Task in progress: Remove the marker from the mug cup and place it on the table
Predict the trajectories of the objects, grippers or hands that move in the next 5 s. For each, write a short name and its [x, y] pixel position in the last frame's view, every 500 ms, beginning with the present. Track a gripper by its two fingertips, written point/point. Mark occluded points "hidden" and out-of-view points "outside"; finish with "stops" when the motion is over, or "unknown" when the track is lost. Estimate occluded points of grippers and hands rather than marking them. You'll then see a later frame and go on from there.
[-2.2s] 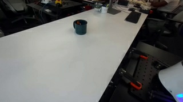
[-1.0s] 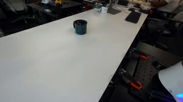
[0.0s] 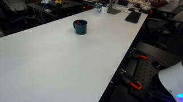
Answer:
gripper: outside outside [82, 7]/[64, 1] [85, 10]/[69, 4] [88, 12]/[75, 7] [88, 12]/[75, 6] [88, 13]/[75, 7] [85, 15]/[72, 10] [83, 15]/[71, 10] [83, 18]/[72, 14] [83, 20]/[72, 17]

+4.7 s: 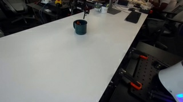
orange-capped marker: [80, 27] [80, 27] [80, 27] [79, 27] [79, 26] [75, 18] [72, 15] [70, 12] [73, 17] [75, 22] [74, 25]
gripper: [83, 19]/[72, 15] [83, 21]/[72, 18] [81, 24]/[75, 22] [80, 24]/[77, 23] [79, 23]/[77, 23] [76, 16]/[73, 15] [72, 9]/[69, 8] [73, 10]/[70, 9] [77, 13]/[74, 12] [77, 20]/[75, 19] [76, 23]/[73, 23]

